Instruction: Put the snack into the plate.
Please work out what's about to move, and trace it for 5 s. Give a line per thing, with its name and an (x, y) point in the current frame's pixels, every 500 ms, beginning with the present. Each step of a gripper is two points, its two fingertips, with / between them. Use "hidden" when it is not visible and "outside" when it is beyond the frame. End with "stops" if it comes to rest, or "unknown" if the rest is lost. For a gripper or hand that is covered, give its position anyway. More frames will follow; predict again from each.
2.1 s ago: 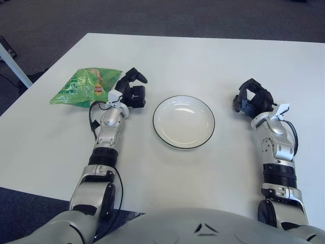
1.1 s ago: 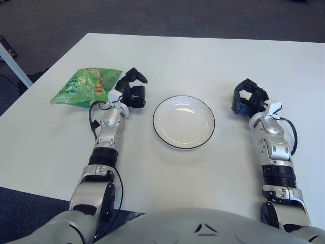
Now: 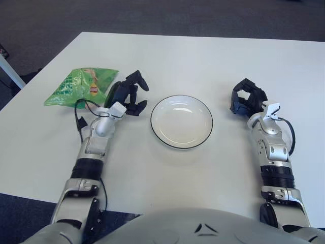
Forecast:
green chip bag: (83, 88) (84, 87) (84, 87) (83, 87) (83, 87) (83, 87) (82, 85) (81, 82) (83, 78) (85, 75) (88, 74)
left gripper: (147, 101)/(148, 90) (142, 106)/(141, 93) (135, 101)/(132, 87) (127, 96)/(123, 81) (122, 90)/(115, 75) (114, 84)/(105, 68) (108, 83)/(95, 65) (102, 82)/(86, 62) (101, 85)/(85, 62) (101, 87)/(87, 64) (103, 88)/(90, 65)

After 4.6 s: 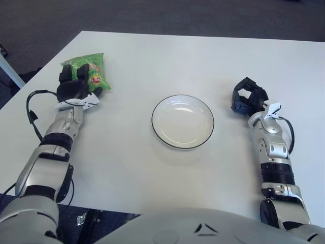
green chip bag: (85, 74) (89, 73) (92, 73) (97, 73) (105, 75) (115, 78) (126, 83) (130, 86) (131, 87) stops
left gripper: (102, 88)/(87, 65) (103, 88)/(91, 65) (105, 88)/(95, 65) (108, 89)/(100, 66) (112, 91)/(109, 68) (118, 94)/(119, 72) (123, 98)/(129, 76) (124, 99)/(132, 78) (124, 100)/(134, 81) (125, 102)/(136, 83) (121, 91)/(129, 68)

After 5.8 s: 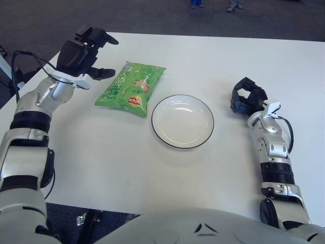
left gripper: (115, 73)/(118, 43) (118, 70)/(126, 39) (121, 73)/(134, 45) (123, 77)/(141, 52) (125, 79)/(146, 55) (126, 81)/(149, 58) (126, 84)/(151, 63) (125, 86)/(153, 68) (124, 89)/(155, 73) (126, 90)/(151, 73) (130, 88)/(149, 72)

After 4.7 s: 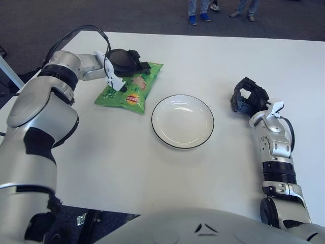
left gripper: (126, 90)/(150, 72) (134, 87)/(148, 71) (140, 81)/(146, 69) (144, 75)/(145, 67) (146, 73)/(144, 66) (142, 69)/(144, 52) (132, 73)/(147, 46) (122, 72)/(147, 41) (114, 71)/(149, 47) (111, 78)/(150, 63) (111, 86)/(151, 76)

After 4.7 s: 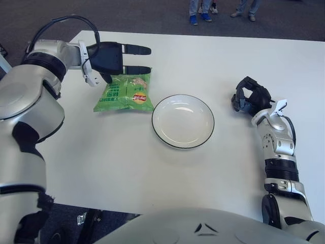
green chip bag: (126, 90) (126, 92) (126, 93) (126, 95) (127, 94) (128, 92) (128, 89) (125, 81) (123, 65) (129, 60) (142, 57)
left gripper: (111, 82)/(151, 70) (110, 89)/(152, 80) (109, 95)/(152, 87) (107, 100)/(151, 92) (111, 99)/(149, 89) (115, 98)/(146, 86) (115, 95)/(144, 82) (113, 88)/(139, 74) (113, 75)/(133, 54) (119, 70)/(137, 48) (130, 67)/(149, 45)

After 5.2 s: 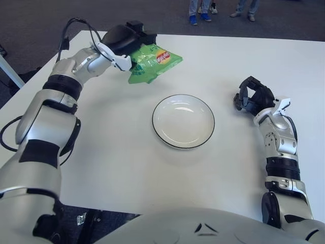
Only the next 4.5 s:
green chip bag: (147, 56) (159, 52) (180, 57) (184, 68) (187, 78) (188, 90) (186, 101) (184, 106) (184, 110) (183, 113)
left gripper: (135, 66)/(153, 44) (146, 63)/(167, 41) (162, 66)/(189, 45) (165, 73)/(195, 56) (168, 81)/(200, 67) (169, 91)/(202, 80) (168, 100)/(202, 92) (168, 104)/(200, 97) (169, 106)/(200, 101) (170, 106)/(201, 105)

